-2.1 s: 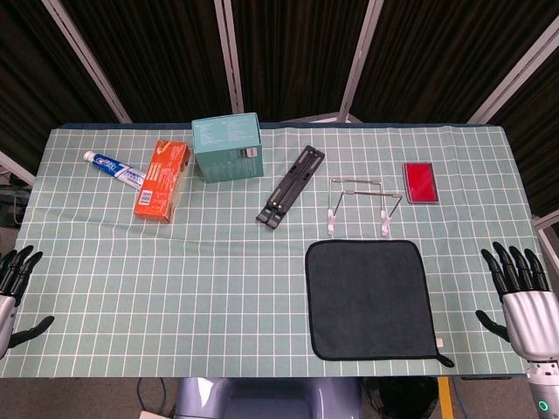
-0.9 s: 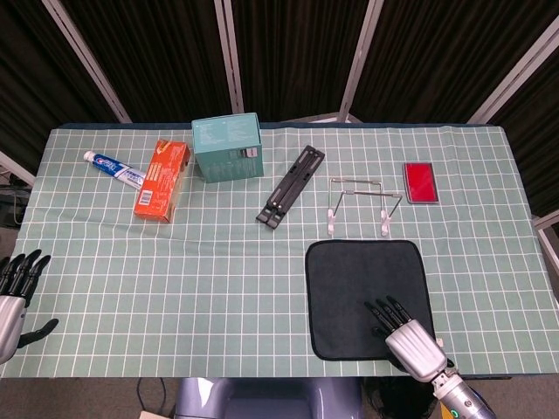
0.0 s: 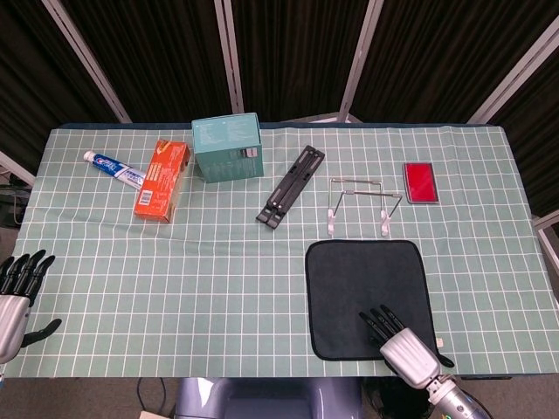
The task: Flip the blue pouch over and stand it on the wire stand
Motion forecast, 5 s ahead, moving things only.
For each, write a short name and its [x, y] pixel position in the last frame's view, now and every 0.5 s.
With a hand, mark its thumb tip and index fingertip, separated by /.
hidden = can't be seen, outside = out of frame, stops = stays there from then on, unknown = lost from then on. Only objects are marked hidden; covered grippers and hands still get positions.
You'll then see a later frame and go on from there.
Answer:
blue and dark grey cloth pouch: [370, 300] [370, 300] [369, 299] [368, 297] [367, 290] [367, 280] [366, 274] [366, 270] stops
right robot hand: [382, 354]/[370, 340] [378, 351]/[370, 340] [376, 347]/[369, 337] [374, 337]/[368, 328] [371, 313]/[367, 303] [371, 283]/[367, 274] [371, 260]/[367, 252] [370, 247]/[367, 239] [369, 241]/[367, 233] [371, 241]/[367, 226] [373, 242]/[366, 218]

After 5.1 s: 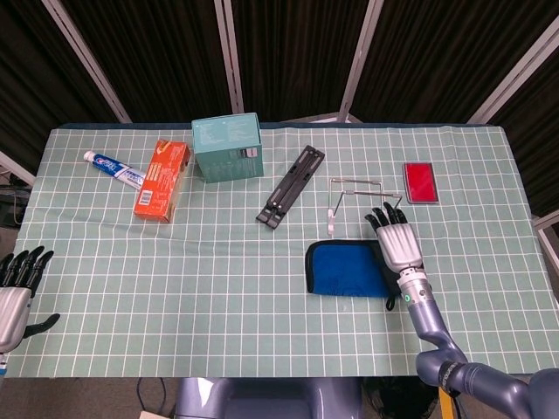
right robot hand: [373, 242]/[366, 216] [376, 237]/[377, 221] [380, 267]/[375, 250] [382, 276]/[375, 257] [385, 276]/[379, 258] [387, 273]/[382, 258] [386, 269]/[380, 256] [390, 263]/[385, 253] [398, 252]/[395, 245] [407, 242]/[405, 232] [416, 239]/[414, 223]

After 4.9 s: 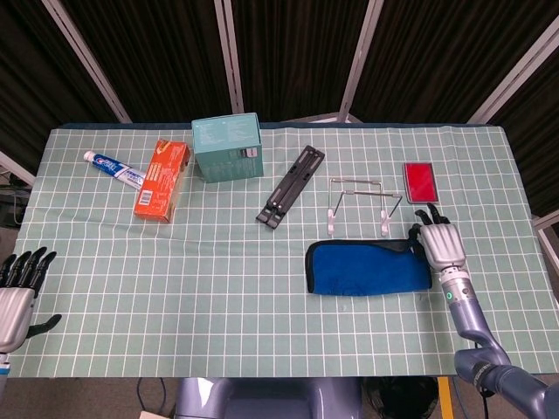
right robot hand: [414, 237]/[413, 228] [423, 244]/[418, 203] [404, 257]/[391, 208] [363, 268]/[341, 231] [331, 263]/[309, 240] [314, 273]/[294, 260] [310, 273]/[293, 262] [308, 273]/[296, 262] [308, 272]/[299, 262] [309, 271]/[300, 262] [312, 271]/[305, 262]

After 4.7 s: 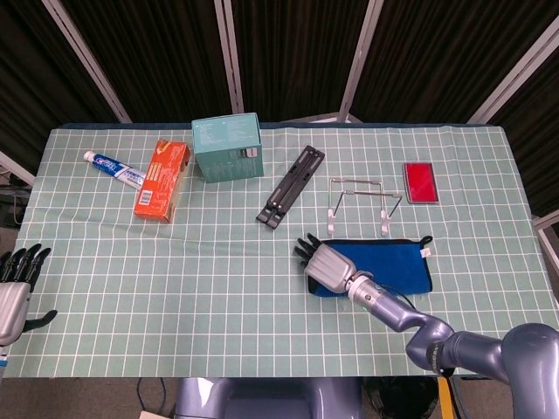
blue and dark grey cloth pouch: [369, 267] [370, 267] [371, 267] [372, 267] [370, 265] [359, 252] [351, 228] [348, 213] [353, 211] [362, 214] [372, 226]
left robot hand: [56, 311]/[50, 248] [58, 312]/[52, 249] [58, 312]/[52, 249] [59, 312]/[52, 249] [59, 312]/[52, 249] [56, 313]/[46, 249] [52, 313]/[41, 248] stops
right robot hand: [310, 271]/[301, 263] [314, 271]/[307, 262] [314, 271]/[309, 263] [318, 272]/[313, 263] [326, 262]/[321, 252] [343, 228]/[341, 215] [351, 208]/[355, 192] [357, 192]/[365, 177] [361, 187]/[370, 172] [376, 191]/[385, 177] [381, 203]/[390, 188]

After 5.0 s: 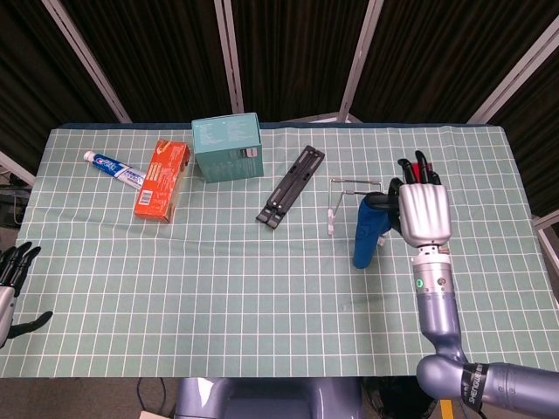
blue and dark grey cloth pouch: [372, 226] [364, 209] [359, 202] [354, 197] [352, 196] [354, 189] [357, 188] [358, 190] [357, 203] [357, 211] [357, 211]
right robot hand: [381, 203]/[390, 188] [373, 176]/[381, 163] [364, 167]/[371, 152] [355, 158]/[361, 142] [351, 154]/[355, 137] [359, 144]/[364, 127] [368, 142]/[373, 127] [373, 145]/[378, 131] [373, 153]/[380, 112] [377, 163]/[384, 104] [417, 215]/[421, 152]

